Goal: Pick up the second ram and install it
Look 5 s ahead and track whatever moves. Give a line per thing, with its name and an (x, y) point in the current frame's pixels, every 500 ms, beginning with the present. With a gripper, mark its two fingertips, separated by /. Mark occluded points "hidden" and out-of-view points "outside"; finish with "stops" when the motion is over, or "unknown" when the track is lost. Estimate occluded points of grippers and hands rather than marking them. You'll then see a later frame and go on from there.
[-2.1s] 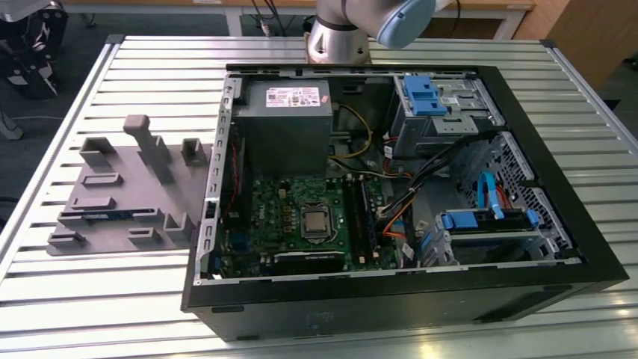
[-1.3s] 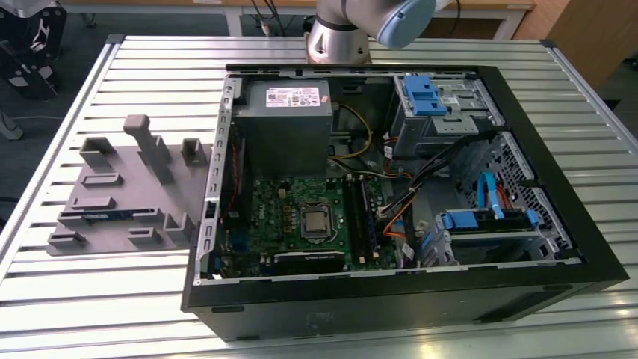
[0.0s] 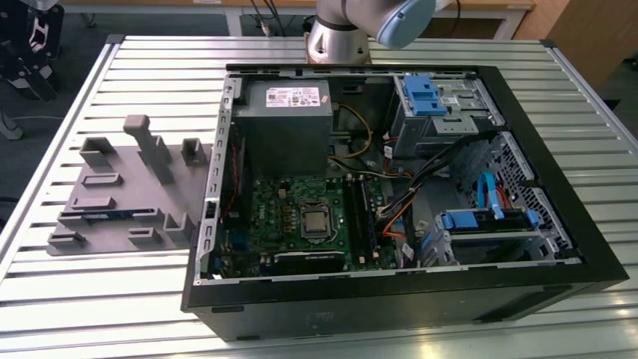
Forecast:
gripper: (47, 99)/(47, 99) (47, 99)/(47, 99) (47, 100)/(47, 100) (47, 101)/(47, 101) (47, 102)/(47, 102) (48, 103)/(47, 104) (48, 105)/(48, 105) (48, 106)/(48, 106) (48, 107)/(48, 107) (52, 105)/(45, 116) (55, 108)/(45, 127)

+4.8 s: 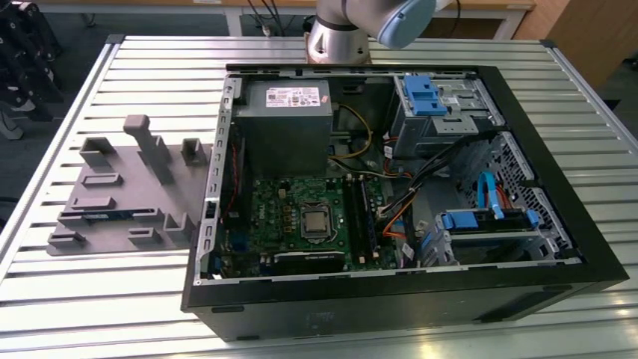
gripper: (54, 106)/(44, 123) (58, 112)/(47, 131) (61, 118)/(51, 137) (64, 123)/(54, 142) (65, 128)/(55, 147) (66, 133)/(56, 152) (68, 137)/(58, 156) (70, 141)/(60, 160) (72, 145)/(63, 164) (74, 149)/(64, 168) (73, 151)/(65, 167)

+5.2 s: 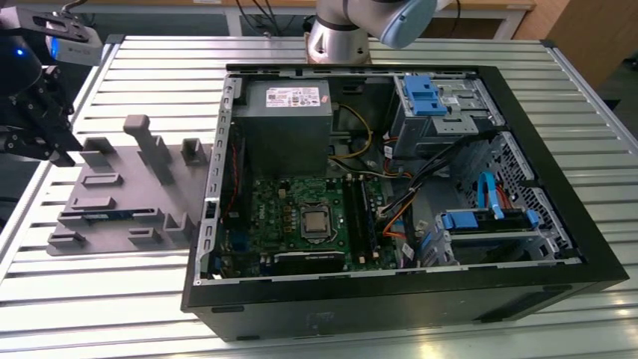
gripper: (73, 152)/(66, 166) (73, 153)/(66, 167) (72, 154)/(65, 168) (74, 156)/(67, 170) (75, 158)/(68, 173) (78, 156)/(67, 178) (79, 159)/(69, 181) (81, 163)/(71, 185) (83, 168)/(73, 191) (85, 173)/(75, 195) (87, 176)/(77, 199)

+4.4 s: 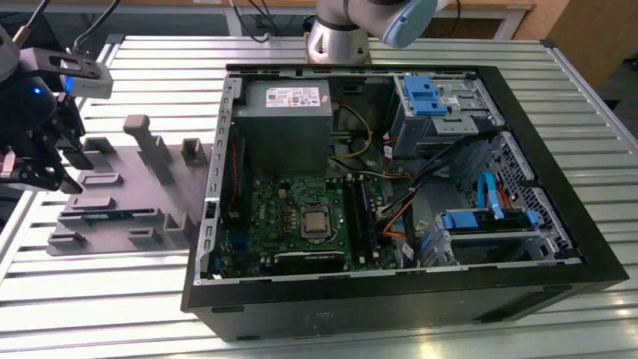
gripper: (84, 172)/(74, 194) (86, 176)/(77, 198) (87, 178)/(78, 200) (88, 178)/(79, 200) (90, 181)/(81, 203) (93, 184)/(84, 206) (95, 187)/(87, 209) (97, 190)/(89, 211) (100, 193)/(92, 214) (101, 195)/(94, 217) (103, 197)/(95, 218)

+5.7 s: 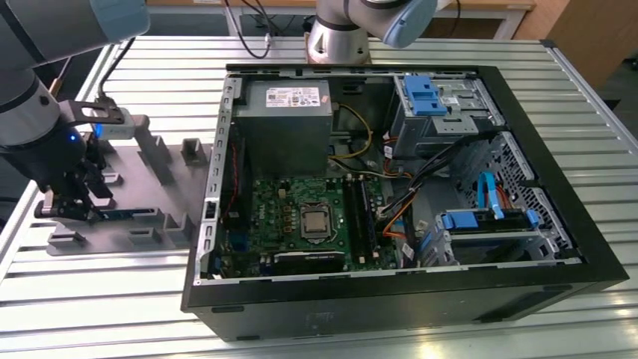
gripper: (104, 199)/(97, 220) (106, 201)/(99, 222) (107, 203)/(100, 224) (108, 204)/(101, 225) (108, 206)/(102, 224) (109, 208)/(103, 224) (109, 210)/(104, 223) stops

